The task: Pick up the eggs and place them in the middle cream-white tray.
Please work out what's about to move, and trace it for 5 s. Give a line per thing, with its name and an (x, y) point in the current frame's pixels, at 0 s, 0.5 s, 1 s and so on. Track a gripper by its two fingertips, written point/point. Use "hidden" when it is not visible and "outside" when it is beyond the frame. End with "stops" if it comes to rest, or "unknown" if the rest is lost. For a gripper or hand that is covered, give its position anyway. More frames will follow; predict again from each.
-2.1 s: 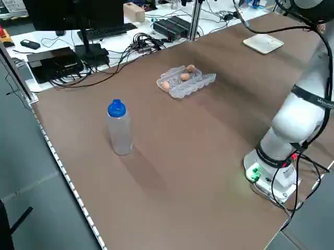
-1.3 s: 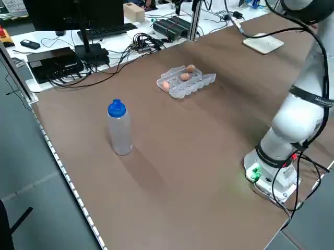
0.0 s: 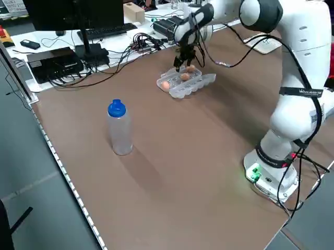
brown egg: (185, 77) (185, 75) (184, 73) (193, 66) (215, 52) (225, 54) (232, 58) stops
left gripper: (177, 71)/(188, 66) (178, 73)/(188, 67) (178, 74)/(188, 69) (188, 69)/(196, 64) (213, 56)/(217, 50) (225, 58)/(228, 51) (230, 62)/(232, 55) (217, 57)/(221, 51) (205, 52)/(210, 47) (194, 51)/(200, 45) (192, 61)/(196, 55)

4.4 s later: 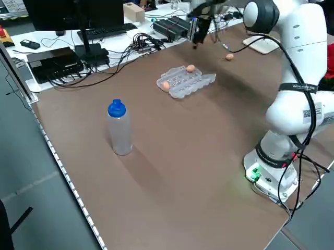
brown egg: (230, 57) (230, 57) (230, 57) (230, 57) (230, 57) (230, 57) (230, 57) (230, 57) (230, 57) (234, 55) (240, 52)
brown egg: (190, 68) (190, 68) (190, 68) (190, 68) (190, 68) (190, 68) (190, 67) (190, 59) (192, 48) (196, 45) (201, 43)
left gripper: (195, 48)/(201, 43) (192, 59)/(197, 53) (190, 69)/(192, 62) (190, 72)/(192, 65) (191, 73)/(192, 65) (191, 73)/(192, 66) (190, 70)/(192, 64) (191, 62)/(192, 56) (193, 52)/(194, 46) (197, 48)/(198, 42) (201, 46)/(202, 40)
right gripper: outside outside (236, 42)/(247, 44) (232, 46)/(243, 47) (227, 50)/(237, 50) (224, 55)/(234, 53) (225, 58)/(235, 56) (225, 59)/(235, 57) (226, 59)/(234, 57) (231, 57)/(238, 55) (237, 55)/(244, 52)

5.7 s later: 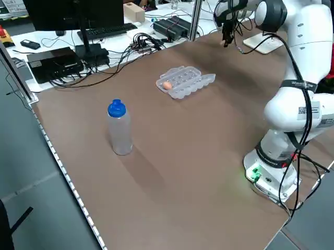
brown egg: (224, 43) (227, 48) (230, 53) (234, 55) (236, 57) (237, 58) stops
left gripper: (225, 47)/(226, 41) (228, 52)/(230, 46) (232, 57)/(233, 51) (235, 59)/(236, 53) (238, 58)/(239, 53) (239, 56)/(240, 50) (222, 59)/(225, 53) (200, 64)/(205, 58) (178, 68)/(185, 63) (170, 76)/(178, 70) (166, 84)/(173, 78)
right gripper: (267, 38)/(273, 35) outside outside outside outside outside outside outside (236, 48)/(248, 47) (234, 52)/(246, 51) (232, 57)/(244, 56)

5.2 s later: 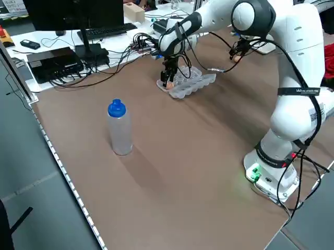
brown egg: (169, 85) (168, 81) (167, 78) (174, 65) (183, 49) (191, 47) (199, 45) (209, 45) (220, 48) (232, 52) (236, 54)
left gripper: (164, 87)/(172, 81) (163, 84)/(171, 78) (162, 80)/(169, 75) (169, 68)/(176, 62) (179, 53)/(184, 47) (187, 51)/(192, 45) (195, 49)/(199, 43) (205, 49)/(209, 43) (218, 52)/(221, 47) (231, 56)/(234, 50) (236, 59)/(238, 52)
right gripper: (231, 59)/(243, 57) (231, 60)/(242, 58) (232, 62)/(242, 58) (232, 62)/(241, 59) (232, 62)/(240, 59) (243, 51)/(250, 48) (253, 40)/(260, 38) (259, 33)/(266, 31) outside outside outside

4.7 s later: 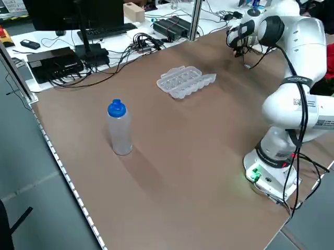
left gripper: (236, 57)/(239, 52) (236, 59)/(238, 52) (235, 54)/(236, 46) (234, 47)/(235, 38) (211, 27)/(216, 21) (192, 12)/(201, 7) outside outside outside (191, 8)/(207, 4) (190, 8)/(206, 4)
right gripper: outside outside outside outside outside (232, 46)/(244, 47) (230, 48)/(242, 49) (229, 50)/(240, 50) (228, 52)/(239, 52) stops

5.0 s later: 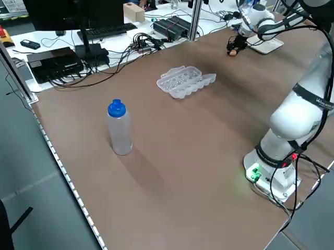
brown egg: (232, 53) (237, 51) (243, 49) (249, 46) (254, 42) (259, 40) (258, 41) (259, 42) (261, 43) (262, 44) (263, 45)
right gripper: (228, 54)/(237, 53) (233, 54)/(242, 51) (239, 52)/(246, 49) (245, 49)/(252, 45) (251, 45)/(258, 41) (256, 42)/(262, 38) (255, 42)/(262, 38) (260, 31)/(267, 27) (266, 20)/(273, 16) outside outside

